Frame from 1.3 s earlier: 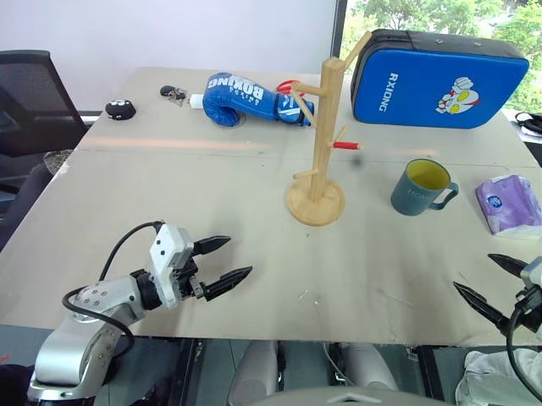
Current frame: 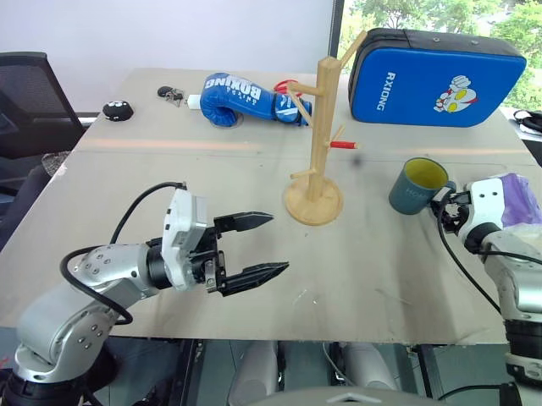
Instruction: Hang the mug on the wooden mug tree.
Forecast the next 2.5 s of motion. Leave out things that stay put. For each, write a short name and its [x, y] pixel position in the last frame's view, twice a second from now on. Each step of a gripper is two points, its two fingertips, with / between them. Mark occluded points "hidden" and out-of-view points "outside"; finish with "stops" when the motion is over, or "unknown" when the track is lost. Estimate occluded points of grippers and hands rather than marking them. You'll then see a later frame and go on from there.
teal mug with yellow interior: [422, 187] [417, 192] [383, 187] [355, 169] [315, 178] [341, 174]
left gripper: [274, 217]/[289, 264] [256, 203]/[275, 245] [214, 209]/[231, 252] [190, 217]/[203, 263] [189, 220]/[203, 262] [201, 230]/[222, 259]
right gripper: [445, 188]/[425, 199] [442, 183]/[434, 192] [407, 166]/[402, 176] [371, 140]/[368, 152] [350, 134]/[333, 166] [429, 212]/[412, 240]

